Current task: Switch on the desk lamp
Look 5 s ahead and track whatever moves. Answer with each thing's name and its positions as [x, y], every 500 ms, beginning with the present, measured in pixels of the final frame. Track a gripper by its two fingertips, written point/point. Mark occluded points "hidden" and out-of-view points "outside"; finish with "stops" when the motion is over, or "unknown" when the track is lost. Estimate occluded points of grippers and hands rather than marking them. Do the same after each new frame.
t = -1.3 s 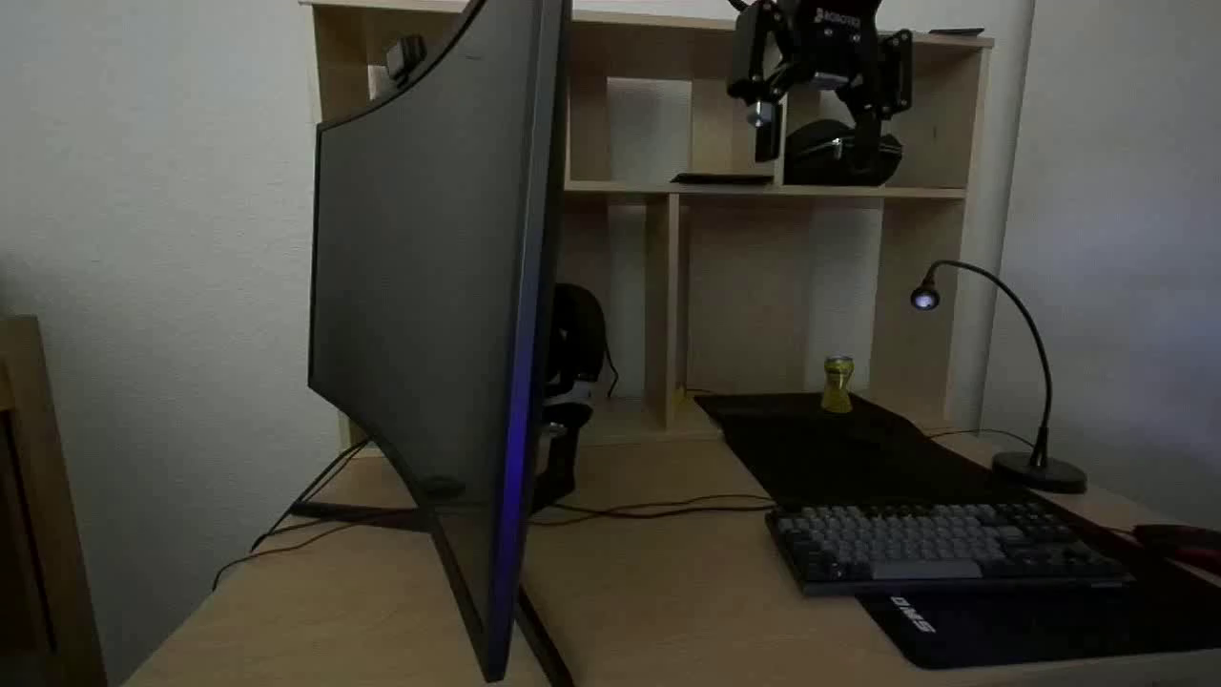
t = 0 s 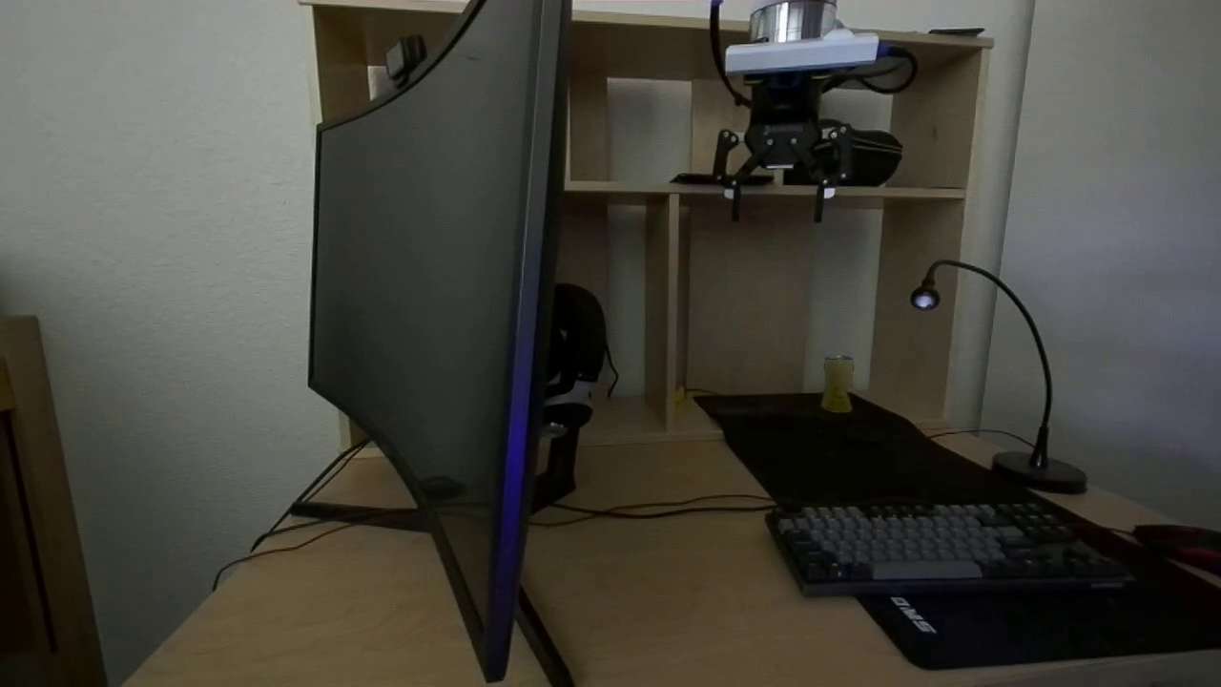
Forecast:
gripper: [814, 221]/[740, 220] [829, 290]/[769, 289] [832, 301]/[780, 298] [831, 342]/[799, 332] [840, 352]/[816, 342] [858, 393]/[851, 377] [862, 399]/[855, 383] [872, 437]/[863, 417] [864, 447]/[860, 422] [866, 455]/[863, 430] [874, 456]/[874, 432]

